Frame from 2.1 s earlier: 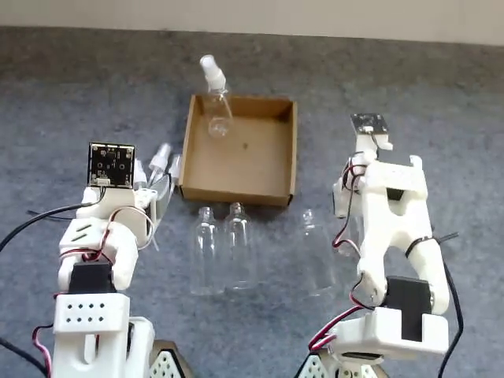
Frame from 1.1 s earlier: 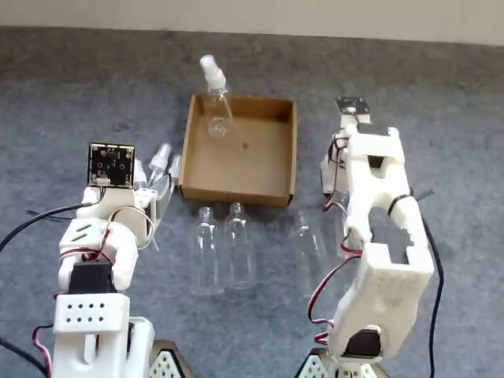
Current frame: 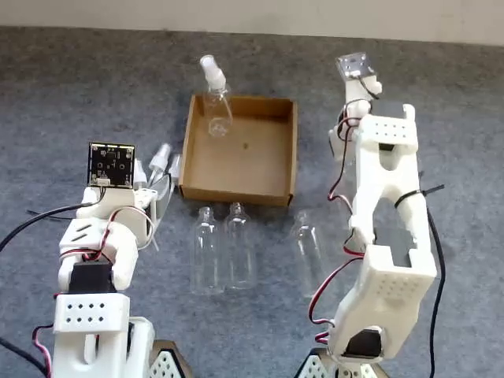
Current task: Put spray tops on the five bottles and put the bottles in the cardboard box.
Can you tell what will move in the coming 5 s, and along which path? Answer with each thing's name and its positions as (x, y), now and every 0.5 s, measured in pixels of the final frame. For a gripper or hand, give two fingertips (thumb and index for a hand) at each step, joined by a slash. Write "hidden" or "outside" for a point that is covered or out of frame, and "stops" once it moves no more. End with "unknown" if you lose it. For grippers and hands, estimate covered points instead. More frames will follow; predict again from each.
clear plastic bottle: (344, 206) (346, 204) (346, 200) (351, 181) (357, 161) hidden hidden hidden (264, 185) (261, 210) (260, 218)
white spray top with tube: (143, 195) (143, 195) (143, 195) (143, 195) (143, 195) (138, 198) (132, 202) (114, 183) (79, 129) (183, 121) (253, 101)
left gripper: (143, 180)/(169, 175) (143, 180)/(169, 175) (143, 180)/(169, 175) (125, 175)/(154, 169) (108, 170)/(139, 163) (108, 174)/(136, 167) (113, 179)/(137, 175) (100, 150)/(120, 147) (60, 70)/(79, 67) (169, 49)/(199, 53) (248, 30)/(279, 37)
right gripper: (335, 181)/(366, 177) (335, 191)/(363, 187) (332, 191)/(359, 189) (336, 163)/(366, 158) (339, 136)/(372, 126) (331, 150)/(364, 138) (319, 174)/(353, 160) (294, 184)/(329, 168) (249, 172)/(284, 154) (237, 195)/(271, 172) (236, 203)/(269, 179)

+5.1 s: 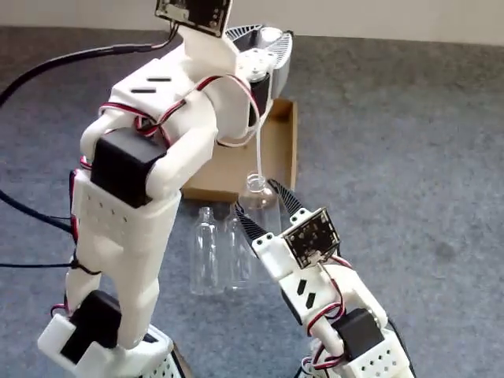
clear plastic bottle: (260, 218) (260, 218) (260, 218) (259, 221) (259, 220) (271, 194) (286, 162) (245, 163) (240, 174) (240, 171) (248, 147)
white spray top with tube: (264, 96) (262, 93) (261, 126) (259, 181) (258, 189) (273, 160) (292, 125) (244, 126) (240, 138) (244, 138) (252, 117)
left gripper: (261, 26)/(291, 32) (266, 19)/(295, 28) (266, 66)/(292, 72) (255, 144)/(276, 148) (246, 152)/(267, 149) (239, 175)/(260, 173) (233, 205)/(253, 208) (230, 209)/(251, 219) (225, 207)/(247, 215) (216, 201)/(241, 207) (192, 200)/(217, 202)
right gripper: (235, 203)/(269, 180) (235, 203)/(269, 180) (235, 203)/(269, 180) (234, 209)/(268, 183) (234, 204)/(270, 181) (248, 174)/(286, 155) (265, 139)/(306, 124) (222, 147)/(260, 132) (217, 156)/(253, 140) (223, 156)/(257, 140) (231, 132)/(265, 119)

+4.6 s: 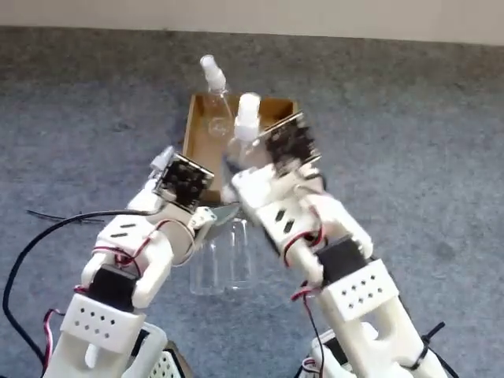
clear plastic bottle: (240, 169) (250, 141) (261, 114) (265, 107) (267, 109) (266, 109) (261, 116) (257, 127) (259, 128) (262, 130) (268, 130)
white spray top with tube: (245, 137) (254, 111) (263, 86) (267, 80) (270, 82) (272, 80) (267, 85) (261, 97) hidden hidden (267, 94)
left gripper: (214, 199)/(239, 205) (187, 200)/(212, 202) (159, 200)/(184, 199) (148, 200)/(173, 198) stops
right gripper: (224, 156)/(258, 139) (233, 126)/(266, 113) (243, 97)/(274, 88) (247, 89)/(278, 81) (250, 91)/(283, 83) (251, 92)/(290, 81) (250, 95)/(295, 80) (250, 101)/(296, 88) (251, 110)/(294, 101) (250, 123)/(291, 115) (253, 110)/(294, 103)

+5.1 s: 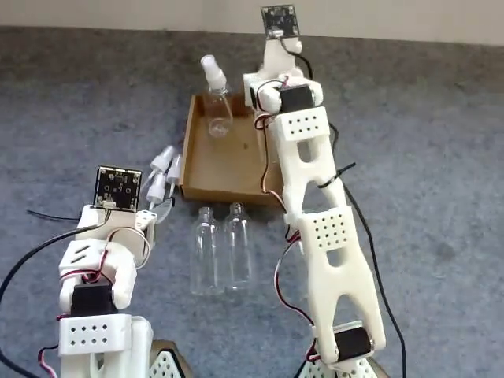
clear plastic bottle: (269, 130) (272, 130) (269, 133) hidden (316, 96) (327, 138) (342, 201) (341, 243) stops
white spray top with tube: (267, 94) (267, 96) hidden (256, 85) (267, 79) (274, 76) stops
right gripper: (254, 106)/(295, 99) (257, 114)/(295, 108) (252, 134)/(284, 126) (259, 136)/(288, 129) (290, 107)/(319, 103) (314, 133)/(344, 131) (323, 197)/(355, 196) (322, 236)/(358, 229) (301, 162)/(346, 143) (291, 106)/(339, 86) (318, 90)/(363, 85)

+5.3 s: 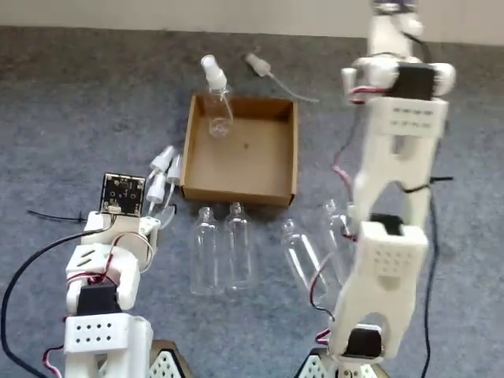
white spray top with tube: (274, 77) (274, 77) (274, 77) (274, 77) (274, 77) (277, 80) (289, 96) (348, 214) (354, 224) stops
left gripper: (150, 206)/(175, 206) (153, 230)/(179, 234) (154, 236)/(180, 240) stops
right gripper: (353, 94)/(398, 94) (352, 206)/(391, 204) (335, 257)/(373, 251) (329, 263)/(367, 254) stops
human hand: outside outside outside outside outside (361, 126)/(340, 110) (340, 128)/(320, 114) (402, 219)/(387, 224) outside outside outside

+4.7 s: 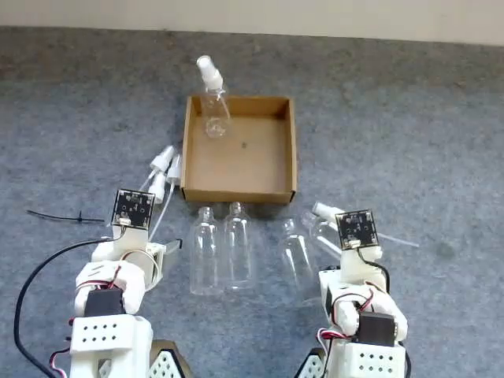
right gripper: (329, 266)/(367, 257) (329, 266)/(367, 257) (329, 266)/(367, 257) (329, 266)/(367, 257) (329, 266)/(367, 257) (329, 266)/(367, 257) (326, 267)/(364, 256) (323, 267)/(360, 255) (324, 252)/(360, 238) (328, 227)/(362, 209) (332, 202)/(365, 180)

